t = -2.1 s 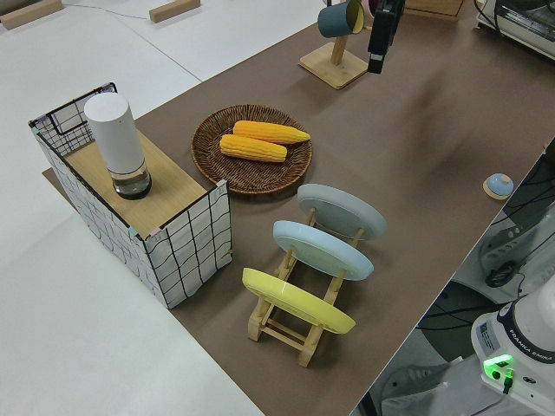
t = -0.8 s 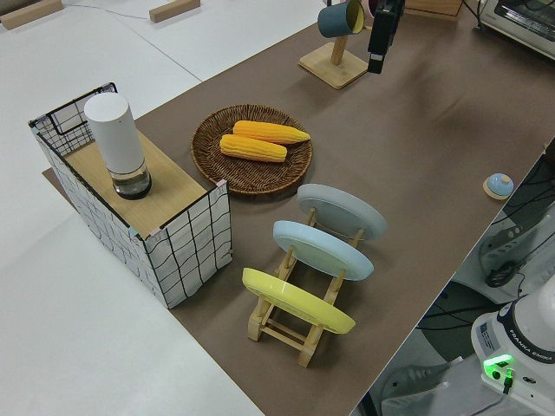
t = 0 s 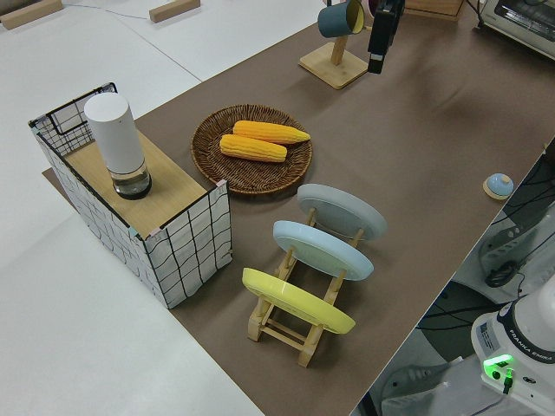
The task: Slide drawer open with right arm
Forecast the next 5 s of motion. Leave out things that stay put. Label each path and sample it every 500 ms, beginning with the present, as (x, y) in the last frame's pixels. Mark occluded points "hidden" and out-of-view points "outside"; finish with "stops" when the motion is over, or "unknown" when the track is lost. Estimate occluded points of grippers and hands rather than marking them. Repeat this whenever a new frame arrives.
wooden drawer: hidden hidden hidden hidden hidden hidden hidden hidden (438, 3) (444, 4) (449, 4)

